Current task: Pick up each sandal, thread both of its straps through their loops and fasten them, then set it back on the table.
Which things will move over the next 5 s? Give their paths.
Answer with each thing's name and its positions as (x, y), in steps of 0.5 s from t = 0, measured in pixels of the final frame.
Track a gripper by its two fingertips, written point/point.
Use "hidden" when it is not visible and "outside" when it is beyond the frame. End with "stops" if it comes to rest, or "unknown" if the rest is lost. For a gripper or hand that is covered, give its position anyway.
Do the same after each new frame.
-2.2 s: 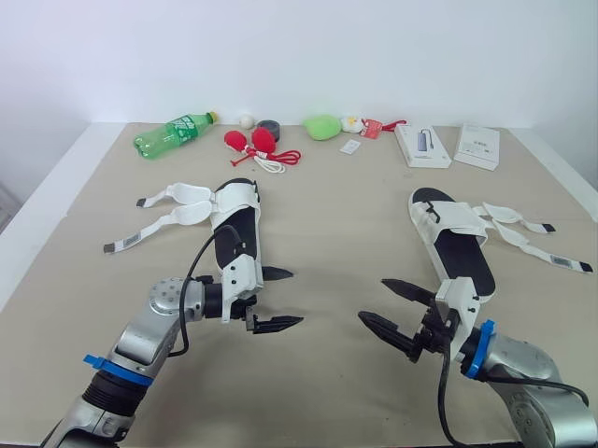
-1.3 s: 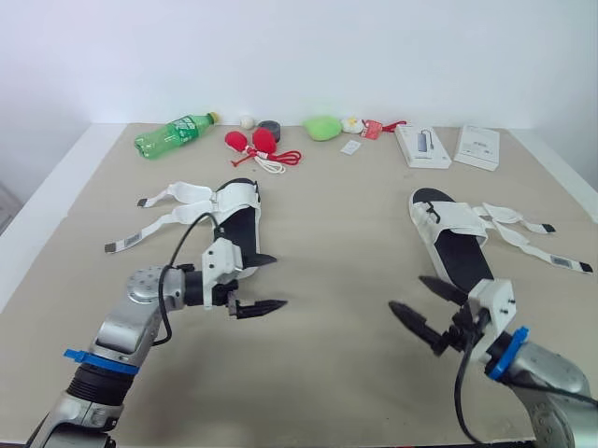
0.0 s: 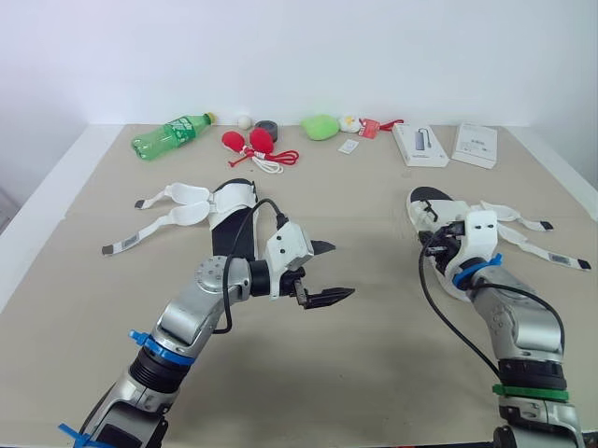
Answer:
black and white strap sandal: (451, 241) (422, 251) (376, 286) (368, 313) (365, 308) (366, 307) (368, 313) (365, 313) stops
left gripper: (336, 246)/(355, 290) (329, 246)/(347, 290) (317, 256)/(327, 305) (313, 272)/(315, 323) (306, 272)/(308, 320) (311, 291)/(312, 313) (307, 301)/(308, 308) (307, 305)/(308, 310) (309, 307)/(310, 311) (310, 307)/(311, 312) (310, 303)/(311, 307)
right gripper: (452, 227)/(419, 235) (422, 241)/(400, 253) (386, 284)/(373, 306) (386, 314)/(379, 342) (383, 309)/(375, 337) (391, 300)/(403, 343) (370, 257)/(366, 259) (365, 248)/(358, 242) (356, 236)/(350, 228) (351, 225)/(347, 220) (345, 266)/(346, 266)

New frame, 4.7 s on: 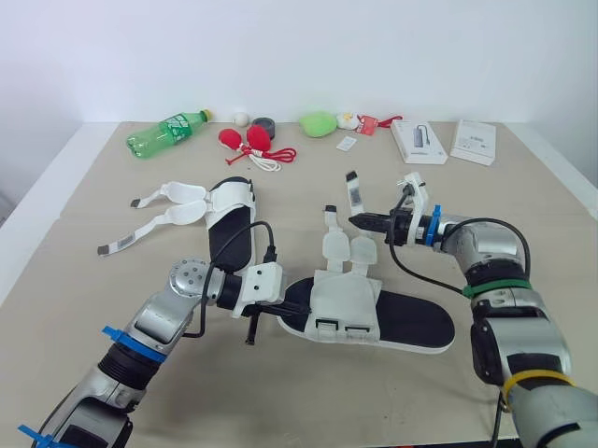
black and white strap sandal: (363, 311) (363, 311) (364, 313) (363, 313) (367, 318) (368, 320) (364, 306) (363, 297) (365, 298) (364, 294) (362, 291)
left gripper: (310, 307)/(311, 312) (310, 300)/(311, 303) (312, 300)/(313, 304) (311, 300)/(312, 303) (313, 301)/(314, 304) (313, 295)/(314, 300) (311, 289)/(312, 293) (310, 282)/(311, 286) stops
right gripper: (350, 222)/(349, 219) (342, 295)/(345, 297) (367, 280)/(373, 317) (368, 272)/(372, 325) (338, 322)/(328, 354) (338, 311)/(326, 346) (335, 289)/(319, 321) (337, 283)/(321, 312) (369, 287)/(366, 323) (347, 301)/(340, 332) (325, 314)/(314, 341)

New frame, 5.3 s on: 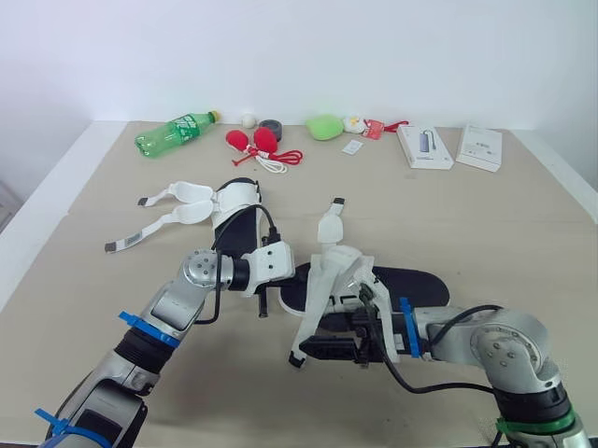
black and white strap sandal: (362, 288) (364, 289) (365, 288) (367, 289) (368, 291) (369, 295) (369, 298) stops
right gripper: (311, 322)/(298, 346) (308, 316)/(305, 315) (334, 269)/(331, 267) (358, 264)/(355, 262) (364, 272)/(361, 270) (360, 279)/(358, 277) (355, 291)/(352, 290) (350, 306)/(347, 307) (352, 311)/(348, 316) (366, 319)/(362, 335) (380, 327)/(375, 354)

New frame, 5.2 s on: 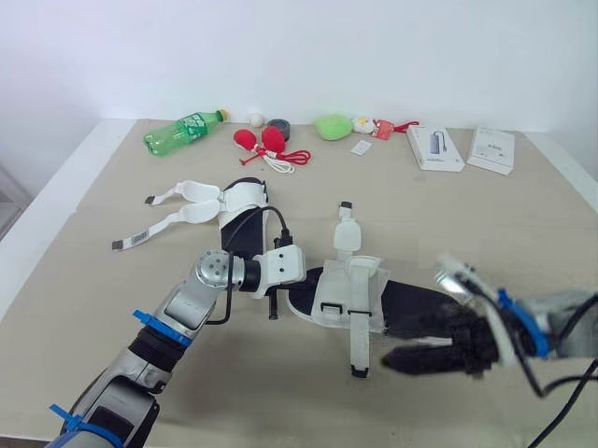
black and white strap sandal: (372, 302) (369, 288) (369, 282) stops
right gripper: (385, 330)/(380, 361) (361, 318)/(350, 341) (352, 331)/(345, 339) (353, 351)/(351, 351) (375, 324)/(376, 360) (385, 286)/(390, 346) (349, 325)/(359, 348) (351, 334)/(354, 336) (347, 270)/(346, 273) (348, 245)/(345, 248) (352, 227)/(346, 237)

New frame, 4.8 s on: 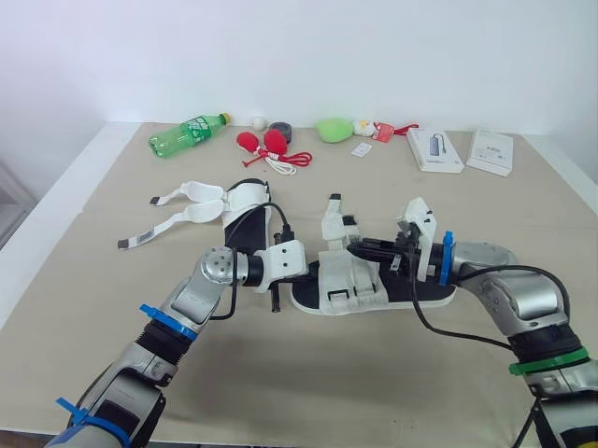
right gripper: (349, 245)/(347, 248) (356, 200)/(345, 219) (355, 220)/(348, 233) (353, 241)/(351, 247) (347, 234)/(342, 234) (340, 227)/(334, 221) (332, 215)/(326, 211) (323, 204)/(319, 200) (315, 192)/(312, 189) (331, 206)/(331, 224) (346, 220)/(350, 258)

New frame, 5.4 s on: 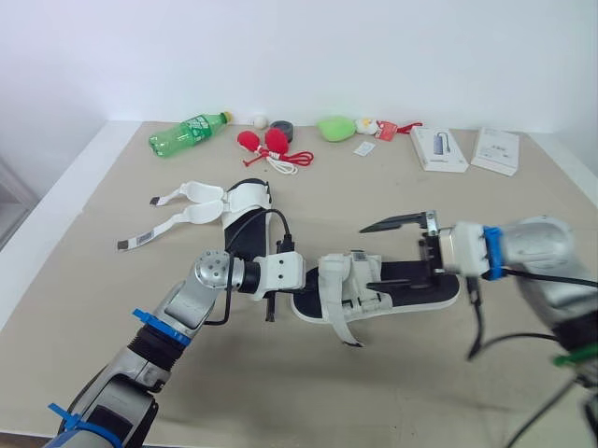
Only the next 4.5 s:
right gripper: (359, 231)/(365, 286) (353, 276)/(356, 311) (347, 320)/(347, 337) (343, 335)/(340, 340) (340, 306)/(337, 309) (338, 285)/(335, 286) (340, 292)/(337, 292) (341, 296)/(338, 297) (343, 298)/(340, 301) (343, 301)/(340, 303)

